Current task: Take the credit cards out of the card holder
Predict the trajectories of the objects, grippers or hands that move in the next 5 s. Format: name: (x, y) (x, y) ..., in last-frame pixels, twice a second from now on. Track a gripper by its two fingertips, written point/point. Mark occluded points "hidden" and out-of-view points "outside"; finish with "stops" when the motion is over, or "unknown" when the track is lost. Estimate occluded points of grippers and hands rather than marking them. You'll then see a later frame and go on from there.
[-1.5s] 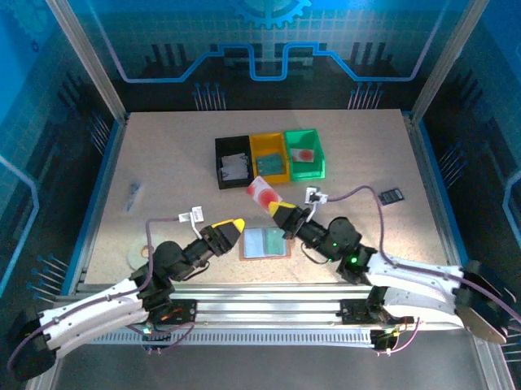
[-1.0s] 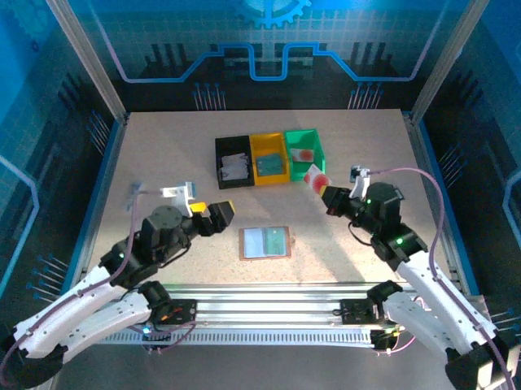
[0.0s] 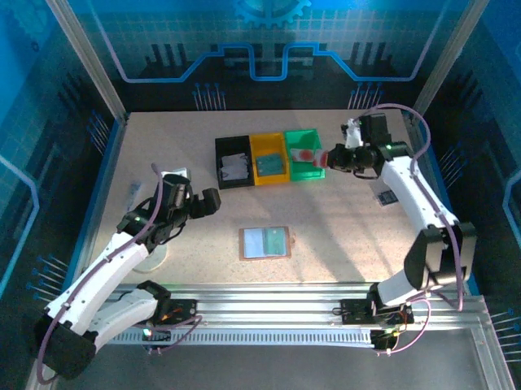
white card with red circles: (322, 159) (314, 155) (305, 150) stops
robot's left gripper: (185, 202)/(214, 196) (186, 201)/(215, 196) (187, 202)/(216, 198) (188, 203)/(217, 199) (189, 204)/(218, 199) (189, 204)/(218, 199) (190, 204)/(218, 200) (203, 207)/(231, 203) (236, 227)/(260, 225) (248, 234)/(266, 232) (255, 240)/(269, 238)
robot's right gripper: (328, 161)/(328, 161) (315, 145)/(315, 145) (307, 149)/(307, 149) (303, 150)/(303, 150) (301, 152)/(301, 152) (300, 149)/(303, 150) (299, 136)/(309, 138) (292, 147)/(301, 147) (287, 219)/(290, 219) (282, 232)/(282, 232) (284, 234)/(284, 234)

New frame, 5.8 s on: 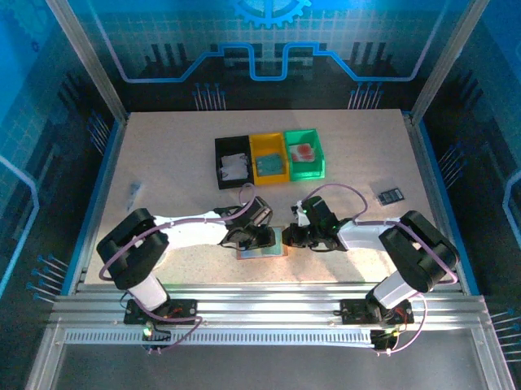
robot's left gripper: (262, 243)/(271, 242) (261, 242)/(270, 241) (261, 241)/(269, 241) (258, 241)/(262, 241) (257, 241)/(259, 241) (258, 241)/(258, 241) (255, 239)/(255, 239) (253, 243)/(255, 243) (256, 243)/(259, 243) (260, 237)/(263, 237) (259, 242)/(262, 241)

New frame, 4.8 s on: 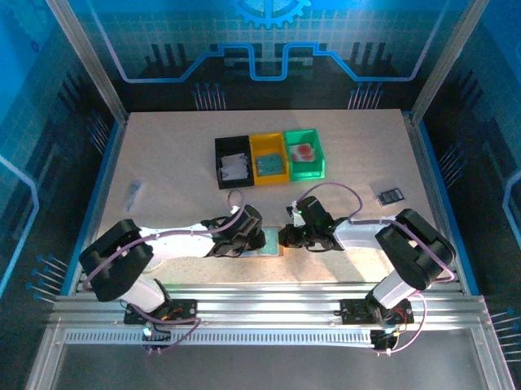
teal credit card: (269, 241) (269, 241) (268, 240) (266, 239) (263, 238) (261, 239) (260, 239) (258, 240) (258, 239) (257, 237) (259, 243)
brown card holder: (258, 241) (258, 241) (257, 241) (255, 240) (253, 240) (251, 240) (250, 241) (248, 242) (248, 241) (247, 238) (250, 244)
robot's left gripper: (259, 240)/(262, 240) (257, 242)/(262, 241) (256, 242)/(263, 241) (256, 242)/(262, 241) (254, 241)/(259, 241) (252, 241)/(255, 241) (251, 243)/(252, 242) (250, 242)/(252, 241) (250, 242)/(250, 242) (250, 237)/(250, 237) (252, 233)/(252, 233)
robot's right gripper: (279, 240)/(279, 240) (279, 240)/(279, 240) (279, 240)/(279, 240) (277, 240)/(277, 240) (275, 238)/(275, 238) (272, 238)/(272, 238) (269, 238)/(269, 238) (268, 238)/(268, 238) (267, 238)/(267, 238) (268, 238)/(268, 238) (269, 244)/(269, 244)

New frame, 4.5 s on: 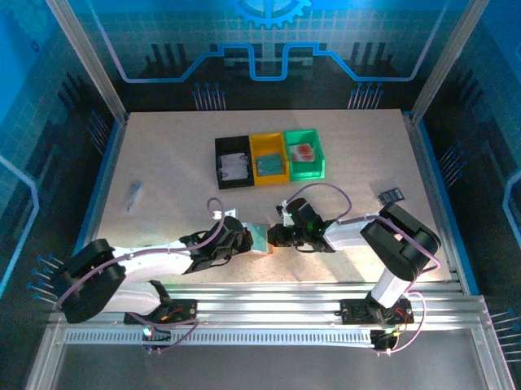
teal credit card: (257, 237) (259, 243) (262, 248) (262, 249) (261, 249) (261, 249) (260, 249) (259, 248) (258, 246) (257, 244) (256, 242)
brown card holder: (247, 238) (250, 244) (252, 249) (252, 250) (251, 250) (251, 249) (250, 249) (248, 248) (247, 246) (247, 244) (247, 241)
robot's right gripper: (268, 238)/(268, 238) (269, 244)/(269, 244) (272, 248)/(274, 248) (273, 248)/(273, 248) (273, 248)/(273, 248) (272, 248)/(272, 248) (270, 247)/(270, 247) stops

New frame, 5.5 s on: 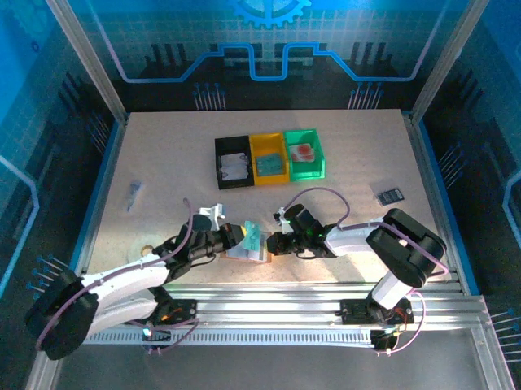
teal credit card: (252, 236) (252, 232) (255, 232) (258, 230) (261, 233) (261, 253) (261, 255) (261, 252) (259, 240) (260, 225) (263, 219)
robot's left gripper: (245, 231)/(245, 231) (244, 228)/(244, 228) (247, 226)/(247, 226) (250, 226)/(250, 226) (237, 221)/(248, 220) (254, 234)/(261, 234) (263, 243)/(266, 244) (265, 243)/(265, 243) (258, 229)/(258, 229) (255, 212)/(255, 212) (256, 210)/(256, 210)
robot's right gripper: (268, 246)/(268, 246) (271, 239)/(279, 238) (263, 238)/(271, 237) (258, 237)/(261, 236) (266, 236)/(266, 236) (267, 255)/(267, 255) (268, 255)/(268, 255) (269, 254)/(269, 254) (284, 230)/(289, 225) (271, 240)/(276, 235) (265, 227)/(267, 225)

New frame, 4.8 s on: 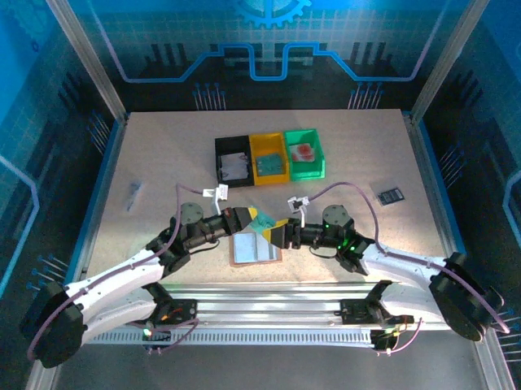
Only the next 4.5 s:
teal credit card: (262, 223) (265, 214) (268, 160) (269, 162) (269, 164) stops
robot's left gripper: (256, 212)/(256, 212) (248, 212)/(255, 210) (234, 224)/(250, 222) (230, 227)/(248, 225) (228, 229)/(246, 228) (227, 232)/(246, 230) (225, 241)/(245, 238) (225, 256)/(243, 252) (224, 259)/(237, 256) (224, 260)/(235, 257)
robot's right gripper: (264, 232)/(268, 228) (269, 220)/(269, 220) (273, 163)/(273, 163) (273, 157)/(273, 157) (270, 163)/(270, 163) (265, 164)/(273, 163) (266, 143)/(280, 140) (270, 218)/(281, 216) (267, 244)/(276, 243) (268, 247)/(277, 246)

